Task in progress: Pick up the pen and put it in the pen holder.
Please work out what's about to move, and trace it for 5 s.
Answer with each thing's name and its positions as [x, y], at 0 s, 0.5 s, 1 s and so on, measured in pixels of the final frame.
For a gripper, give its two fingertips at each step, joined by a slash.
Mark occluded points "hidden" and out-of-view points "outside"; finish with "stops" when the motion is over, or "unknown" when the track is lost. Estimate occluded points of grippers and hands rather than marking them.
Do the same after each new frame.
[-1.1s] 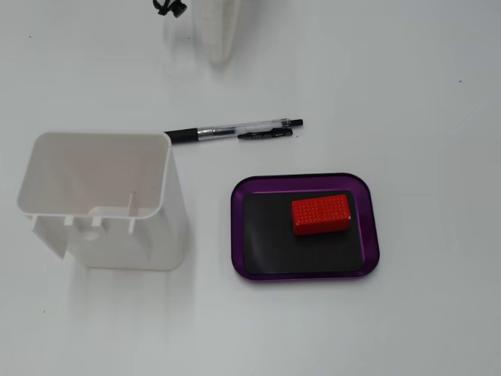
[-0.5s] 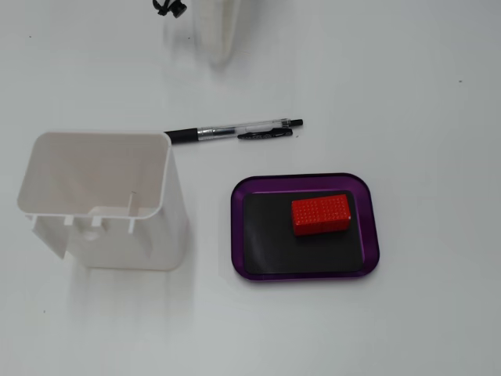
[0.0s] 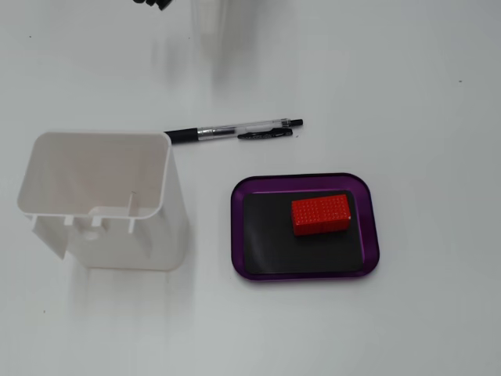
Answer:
black and clear pen: [227, 132] [227, 132] [227, 132] [226, 128] [224, 124] [222, 97] [220, 71] hidden [126, 169] [130, 207] [125, 209]
white robot gripper: [208, 33]/[214, 33] [231, 89]/[232, 75] [254, 145]/[250, 117] [245, 139]/[243, 118] [237, 133]/[236, 118] [226, 106]/[230, 94] [218, 81]/[225, 69] outside [104, 173]/[138, 165] [107, 206]/[147, 198] [115, 176]/[159, 165]

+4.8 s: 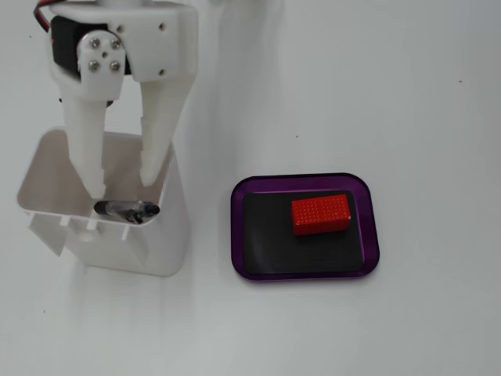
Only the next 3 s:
white robot gripper: [97, 197]/[147, 185] [142, 144]/[176, 135] [187, 91]/[204, 85] [216, 61]/[223, 57] [222, 64]/[227, 60] [225, 64]/[230, 60] [229, 64]/[233, 60]

